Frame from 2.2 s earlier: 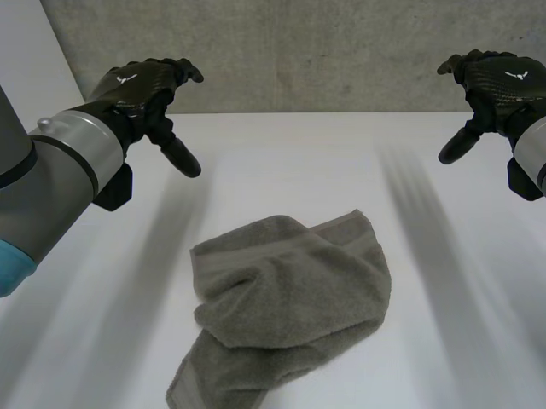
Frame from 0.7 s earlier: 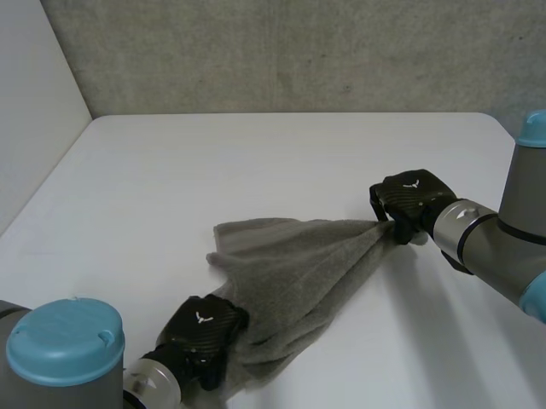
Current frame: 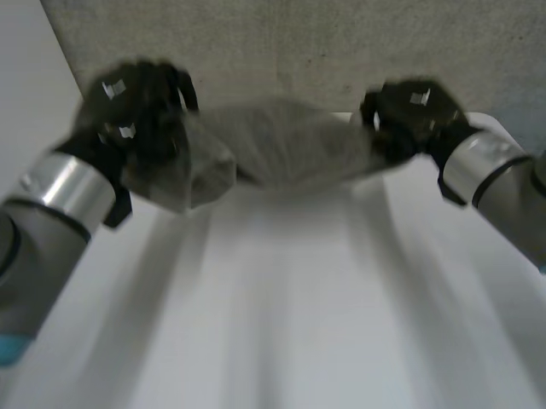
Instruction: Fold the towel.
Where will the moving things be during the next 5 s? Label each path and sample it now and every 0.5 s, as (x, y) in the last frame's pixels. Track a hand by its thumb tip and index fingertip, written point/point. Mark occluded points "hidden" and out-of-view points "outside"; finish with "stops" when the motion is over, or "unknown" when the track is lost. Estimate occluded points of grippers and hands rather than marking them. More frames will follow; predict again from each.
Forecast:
grey towel: (260, 149) (267, 267) (260, 277) (260, 277) (260, 277) (261, 275) (265, 264) (270, 254) (262, 250) (255, 245) (247, 241)
left robot hand: (175, 141)/(193, 112) (205, 239)/(222, 210) (199, 330)/(229, 278) (202, 387)/(242, 324) (213, 404)/(254, 341) (213, 397)/(246, 341) (210, 361)/(236, 319) (208, 325)/(227, 296) (175, 274)/(189, 251) (143, 222)/(152, 206) (110, 170)/(114, 162)
right robot hand: (380, 143)/(368, 127) (386, 215)/(366, 188) (396, 237)/(369, 181) (411, 256)/(381, 187) (416, 272)/(384, 203) (416, 273)/(384, 204) (422, 272)/(391, 203) (427, 270)/(397, 201) (409, 270)/(384, 212) (391, 269)/(371, 222) (373, 268)/(358, 233)

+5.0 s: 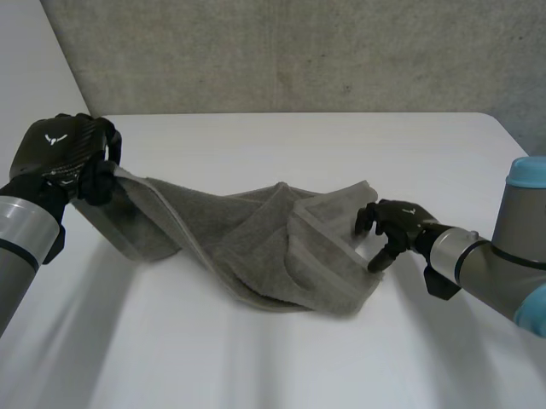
left robot hand: (110, 170)/(114, 162) (113, 180)/(118, 174) (116, 187)/(120, 180) (114, 181)/(118, 175) (110, 175)/(115, 168) (116, 193)/(120, 186) (119, 198)/(124, 191) (120, 201)/(125, 193) (120, 203)/(126, 196) (120, 203)/(126, 196) (113, 185)/(119, 176)
right robot hand: (373, 268)/(358, 233) (370, 303)/(345, 250) (362, 305)/(337, 261) (350, 268)/(339, 257) (363, 258)/(342, 229) (371, 322)/(337, 268) (357, 307)/(332, 266) (349, 302)/(328, 268) (349, 309)/(329, 279) (346, 300)/(330, 277) (361, 240)/(351, 226)

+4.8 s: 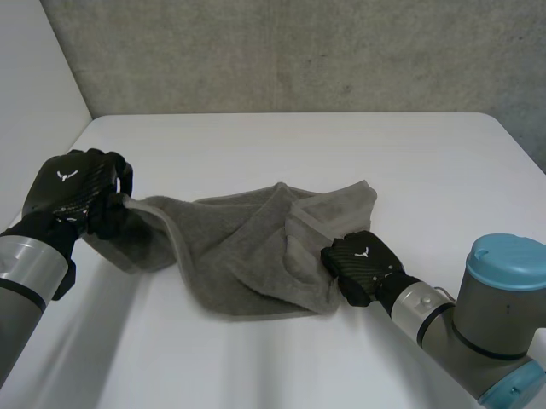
grey towel: (246, 249) (237, 215) (242, 199) (247, 182) (252, 166) (275, 206) (247, 118) (271, 207) (272, 213) (273, 220) (273, 222)
left robot hand: (120, 203)/(126, 195) (102, 158)/(108, 147) (86, 135)/(94, 124) (71, 111)/(81, 100) (56, 87)/(68, 77) (135, 143)/(142, 128) (113, 104)/(117, 89) (132, 226)/(139, 213) (147, 221)/(153, 189) (161, 217)/(167, 164) (160, 222)/(167, 155)
right robot hand: (343, 288)/(332, 273) (388, 168)/(379, 156) (422, 143)/(408, 130) (455, 118)/(437, 103) (489, 94)/(467, 77) (406, 132)/(392, 118) (386, 109)/(371, 95) (396, 240)/(381, 224) (393, 213)/(376, 193) (389, 186)/(372, 162) (411, 218)/(386, 177)

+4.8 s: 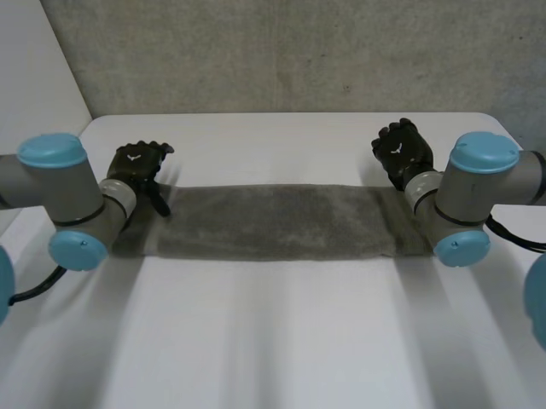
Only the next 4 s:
grey towel: (273, 222) (273, 222) (311, 227) (301, 229) (292, 231) (290, 232) (284, 233) (279, 233) (279, 233)
left robot hand: (165, 213)/(171, 151) (153, 235)/(160, 160) (153, 238)/(159, 162) (164, 241)/(173, 164) (174, 245)/(187, 167) (219, 251)/(234, 208) (225, 256)/(240, 232) (210, 270)/(228, 241) (205, 269)/(224, 235)
right robot hand: (393, 181)/(375, 152) (438, 273)/(403, 215) (488, 242)/(473, 220) (431, 243)/(408, 205) (375, 244)/(343, 190) (372, 273)/(341, 210) (376, 284)/(346, 217) (369, 272)/(349, 229) (371, 269)/(357, 243)

